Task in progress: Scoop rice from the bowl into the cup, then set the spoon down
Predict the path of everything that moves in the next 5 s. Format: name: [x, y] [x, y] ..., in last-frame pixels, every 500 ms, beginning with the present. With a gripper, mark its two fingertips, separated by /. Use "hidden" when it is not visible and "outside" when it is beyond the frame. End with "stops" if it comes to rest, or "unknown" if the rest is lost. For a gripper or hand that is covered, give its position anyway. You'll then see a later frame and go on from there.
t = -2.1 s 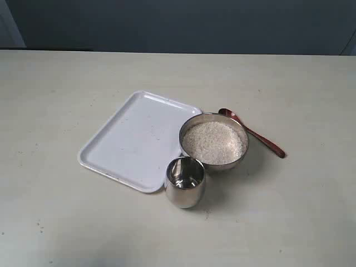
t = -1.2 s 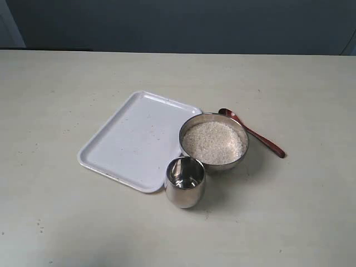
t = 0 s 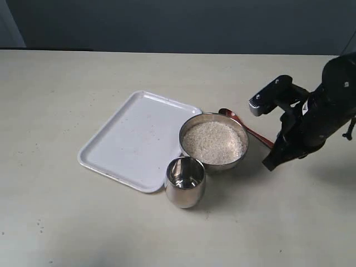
reddish-brown wooden spoon: [251, 132] [251, 132] [251, 132] [251, 132] [252, 132] [265, 114] [259, 116] [248, 124] [240, 138] [237, 142] [235, 146]
robot's right gripper: [282, 156]/[282, 155] [269, 150]/[287, 130] [271, 147]/[288, 131] [266, 148]/[281, 135] [268, 152]/[274, 147] [285, 136]/[291, 130] [335, 107]/[338, 96] [287, 111]/[285, 99] [281, 126]/[279, 116] [271, 148]/[271, 137] [267, 153]/[269, 143]

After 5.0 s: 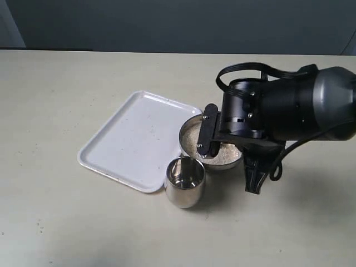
reddish-brown wooden spoon: [235, 146] [235, 146] [234, 147] [229, 156] [224, 165] [218, 171] [216, 170] [223, 175] [225, 169] [222, 171] [220, 173]
robot's right gripper: [267, 153]/[269, 143] [267, 158]/[270, 148] [269, 167]/[274, 157] [272, 167]/[279, 158] [257, 188]/[263, 177] [258, 200]/[264, 187] [254, 188]/[259, 175] [268, 203]/[272, 190] [272, 188]/[276, 175] [274, 187]/[277, 174] [263, 185]/[266, 172]

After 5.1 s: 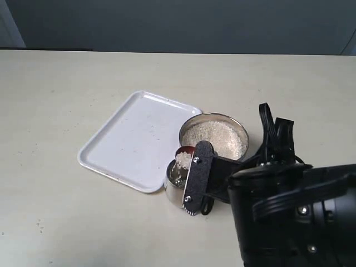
reddish-brown wooden spoon: [220, 173] [225, 176] [225, 173] [220, 174] [216, 176] [215, 174] [216, 166] [217, 167] [217, 168] stops
robot's right gripper: [265, 186]/[268, 173] [273, 190]/[276, 177] [269, 186]/[272, 173] [265, 191]/[267, 178] [263, 194]/[264, 180] [259, 194]/[262, 181] [261, 184]/[263, 171] [261, 183]/[263, 171] [263, 187]/[265, 175] [263, 189]/[267, 177] [262, 186]/[265, 173]

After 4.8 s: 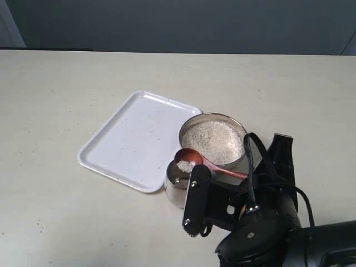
reddish-brown wooden spoon: [219, 169] [220, 169] [217, 174] [219, 173] [219, 171] [218, 169] [215, 162] [203, 141] [162, 103] [130, 106] [134, 110]
robot's right gripper: [263, 189]/[266, 177] [265, 185]/[267, 172] [264, 188]/[265, 175] [262, 183]/[263, 170] [261, 180]/[262, 167] [261, 176]/[262, 164] [261, 174]/[261, 161] [247, 153]/[249, 141] [188, 109]/[194, 98] [151, 134]/[159, 127] [158, 140]/[165, 133]

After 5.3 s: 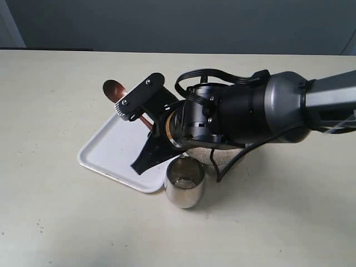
reddish-brown wooden spoon: [136, 113] [136, 114] [138, 121] [142, 131] [147, 140] stops
robot's right gripper: [158, 141]/[166, 134] [158, 142]/[166, 134] [160, 148]/[167, 141] [159, 153]/[169, 142] [161, 145]/[177, 127] [253, 42]/[253, 42] outside outside outside outside outside

